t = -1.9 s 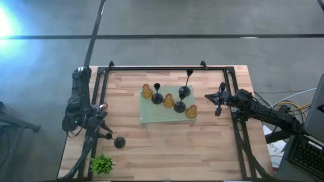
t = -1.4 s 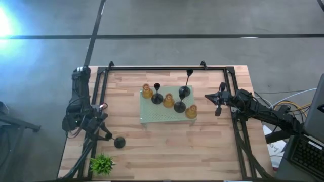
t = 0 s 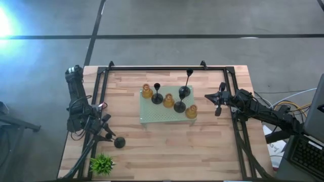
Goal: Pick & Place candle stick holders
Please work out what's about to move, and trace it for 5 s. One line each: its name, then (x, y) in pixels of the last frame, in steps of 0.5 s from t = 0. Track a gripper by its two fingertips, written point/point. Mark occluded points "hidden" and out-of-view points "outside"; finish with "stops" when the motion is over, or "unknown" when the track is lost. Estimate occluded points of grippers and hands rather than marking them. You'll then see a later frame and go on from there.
black candlestick holder: (116, 141) (116, 141) (115, 141) (113, 143) (122, 132) (132, 120) (142, 112) (145, 112) (148, 112) (144, 111) (145, 110)
robot's left gripper: (116, 137)/(114, 142) (117, 138)/(114, 143) (117, 139)/(116, 140) (111, 140)/(111, 141) (112, 129)/(112, 130) (129, 118)/(129, 119) (141, 110)/(141, 111) (150, 104)/(150, 105) (150, 109)/(150, 110) (144, 106)/(144, 107) (145, 105)/(145, 105)

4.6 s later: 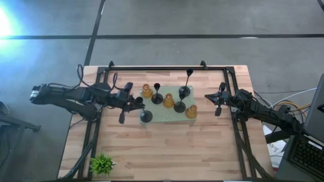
robot's left gripper: (144, 106)/(144, 106) (146, 105)/(145, 105) (148, 106)/(148, 106) (148, 106)/(148, 107) (148, 106)/(148, 107) (148, 107)/(148, 109) (148, 106)/(148, 109) (149, 105)/(148, 109) (141, 103)/(140, 109) (129, 100)/(128, 106) (127, 101)/(127, 101)

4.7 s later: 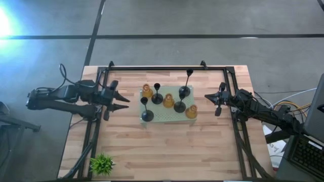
robot's left gripper: (129, 101)/(128, 107) (127, 101)/(127, 102) (125, 104)/(125, 105) (124, 106)/(124, 107) (127, 106)/(127, 107) (128, 109)/(128, 109) stops
robot's right gripper: (205, 96)/(205, 96) (205, 96)/(205, 96) (205, 96)/(205, 96) (205, 96)/(205, 96) (205, 96)/(205, 96) (205, 96)/(205, 96) (205, 96)/(205, 96) (205, 103)/(205, 103) (205, 108)/(205, 107) stops

